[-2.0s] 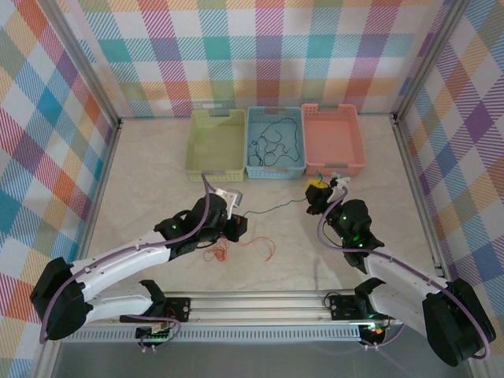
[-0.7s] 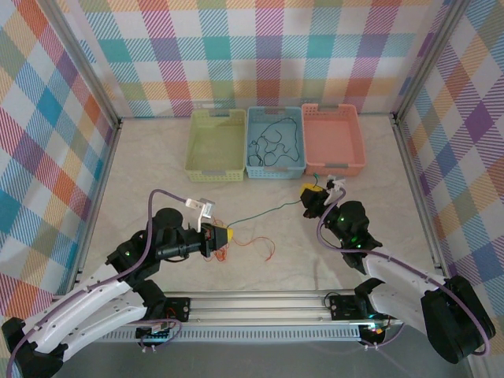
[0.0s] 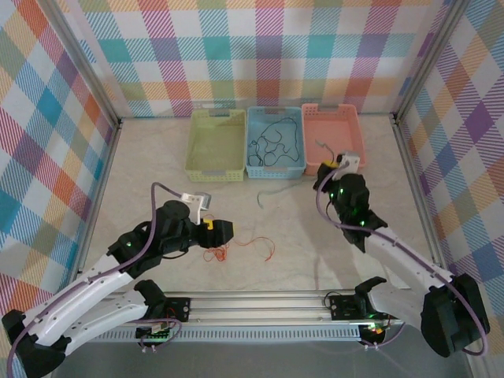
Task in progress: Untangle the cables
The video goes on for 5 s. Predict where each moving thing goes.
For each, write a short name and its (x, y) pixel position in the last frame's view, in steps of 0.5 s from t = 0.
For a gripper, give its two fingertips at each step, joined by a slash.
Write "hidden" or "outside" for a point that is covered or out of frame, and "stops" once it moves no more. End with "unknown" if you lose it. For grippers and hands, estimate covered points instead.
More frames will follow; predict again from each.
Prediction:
green cable: (302, 178) (313, 163) (324, 149) (333, 137) stops
orange cable: (239, 239) (239, 239) (239, 239) (239, 239) (239, 239) (239, 239) (239, 239) (238, 235) (236, 230) (235, 225) (242, 222)
robot's left gripper: (215, 223)/(233, 226) (202, 227)/(220, 229) (201, 231)/(220, 233) (201, 232)/(221, 234) (201, 232)/(221, 235) (200, 237)/(221, 235) (196, 240)/(217, 236) (192, 239)/(212, 234) (192, 239)/(212, 235) (201, 240)/(220, 237) (219, 219)/(237, 220)
robot's right gripper: (325, 162)/(326, 162) (354, 107)/(355, 108) (359, 93)/(360, 93) (352, 111)/(357, 109) (341, 121)/(354, 118) (305, 152)/(319, 151) (243, 229)/(250, 218) (236, 250)/(239, 237) (236, 240)/(236, 240) (242, 225)/(243, 225) (251, 218)/(252, 217)

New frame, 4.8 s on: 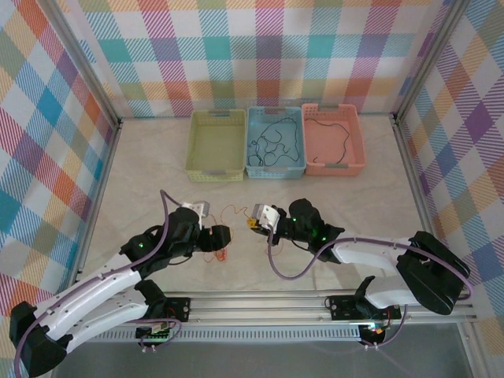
orange cable: (240, 223) (246, 220) (245, 220) (244, 208) (245, 199) (248, 192) (244, 190) (244, 187) (243, 179) (243, 150) (232, 154)
orange cable: (217, 250) (217, 250) (217, 250) (220, 235) (224, 224) (231, 220) (228, 220) (229, 220) (228, 222) (228, 241) (228, 241)
robot's left gripper: (211, 233)/(228, 232) (224, 217)/(240, 218) (225, 211)/(227, 211) (218, 197)/(218, 197) (218, 175)/(219, 175) (228, 158)/(228, 158) (233, 155)/(233, 155) (235, 153)/(236, 153) (233, 130)/(234, 130) (223, 101)/(223, 101) (218, 100)/(219, 100)
robot's right gripper: (248, 222)/(248, 221) (252, 215)/(252, 214) (253, 215)/(254, 215) (269, 199)/(269, 199) (265, 203)/(279, 187) (261, 222)/(265, 207) (237, 224)/(240, 207) (222, 208)/(225, 195) (223, 215)/(224, 210) (226, 223)/(228, 216) (239, 225)/(243, 214)

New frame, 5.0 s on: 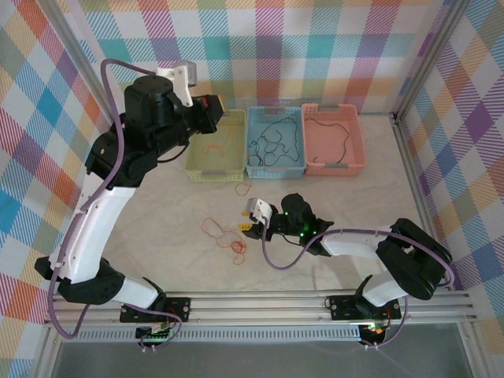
orange cable: (232, 154) (215, 134) (214, 129) (220, 138) (220, 144) stops
robot's left gripper: (219, 101)/(219, 101) (198, 82)/(199, 82) (200, 82)/(200, 82) (214, 124)/(216, 123) (208, 133)/(222, 125) (192, 166)/(207, 158) (195, 208)/(209, 202) (195, 218)/(209, 213) (190, 214)/(204, 210) stops
robot's right gripper: (239, 225)/(242, 214) (261, 201)/(269, 193) (263, 201)/(272, 193) (263, 203)/(271, 195) (262, 204)/(271, 195) (259, 205)/(268, 195) (255, 209)/(264, 199) (242, 222)/(248, 209) (232, 240)/(235, 226) (232, 245)/(234, 232) (236, 238)/(236, 238)

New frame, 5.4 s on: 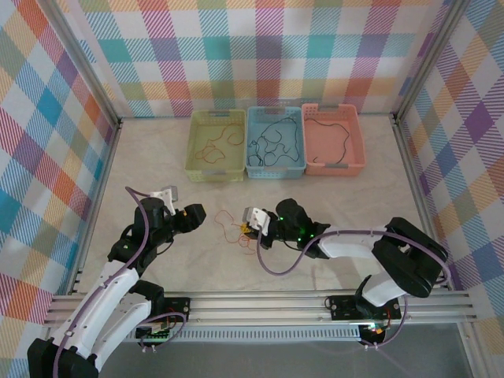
orange cable: (238, 234) (245, 222) (252, 211) (252, 213) (250, 217) (247, 213) (244, 214) (243, 216) (246, 221) (249, 222) (253, 216)
robot's left gripper: (189, 212)/(203, 208) (195, 214)/(209, 210) (208, 216)/(220, 212) (218, 217)/(230, 211) (237, 210)/(247, 205) (237, 195)/(237, 195) (239, 185)/(239, 185) (248, 199)/(249, 199) (251, 203)/(251, 203) (254, 203)/(254, 203) (255, 208)/(255, 208)
robot's right gripper: (242, 228)/(242, 227) (256, 207)/(256, 206) (261, 201)/(262, 201) (259, 205)/(259, 204) (257, 209)/(257, 209) (256, 212)/(258, 207) (254, 215)/(262, 199) (253, 214)/(262, 197) (251, 216)/(260, 198) (248, 206)/(255, 196) (254, 193)/(260, 187)

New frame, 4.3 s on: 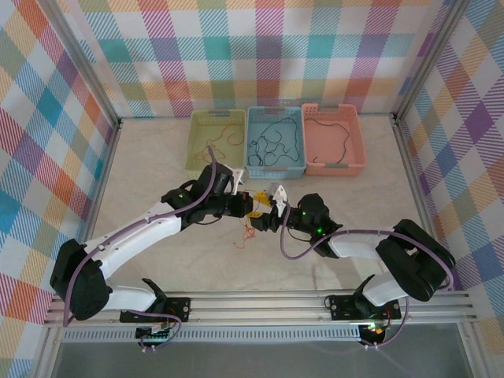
orange cable: (247, 224) (252, 218) (256, 213) (261, 207) (260, 206) (254, 204) (213, 203) (211, 200) (228, 189) (234, 189) (225, 195)
robot's left gripper: (252, 205)/(253, 205) (254, 205)/(254, 205) (252, 213)/(253, 213) (244, 224)/(244, 224) (239, 224)/(239, 224) (216, 216)/(216, 216) (183, 202)/(183, 203) (194, 203)/(195, 203) (207, 189)/(208, 189) (202, 175)/(202, 175) (212, 173)/(213, 173)
robot's right gripper: (247, 211)/(255, 197) (250, 198)/(256, 191) (265, 186)/(270, 183) (284, 178)/(290, 176) (288, 179)/(294, 178) (291, 177)/(297, 176) (300, 179)/(307, 178) (295, 180)/(309, 178) (297, 180)/(320, 176) (305, 181)/(319, 179) (291, 194)/(310, 186)

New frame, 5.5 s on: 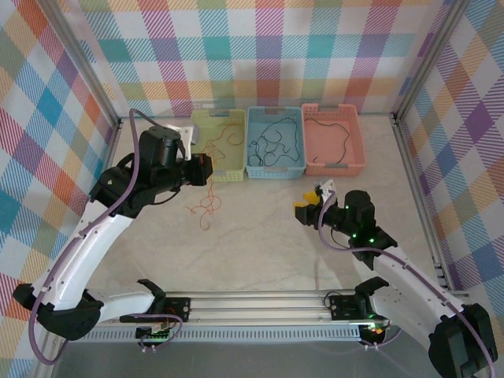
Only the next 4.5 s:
orange cable: (206, 198) (237, 200) (246, 206) (251, 205) (254, 202) (257, 199) (258, 198) (259, 196) stops
robot's left gripper: (211, 163)/(211, 163) (223, 170)/(223, 170) (235, 180)/(235, 180) (237, 187)/(237, 187) (235, 196)/(235, 196) (226, 197)/(236, 200) (232, 210)/(245, 216) (241, 211)/(254, 219) (245, 211)/(258, 218) (251, 205)/(262, 211)
robot's right gripper: (293, 204)/(303, 196) (276, 214)/(285, 203) (261, 210)/(268, 192) (241, 192)/(247, 178) (245, 171)/(245, 171) (251, 156)/(251, 155) (255, 148)/(255, 148) stops

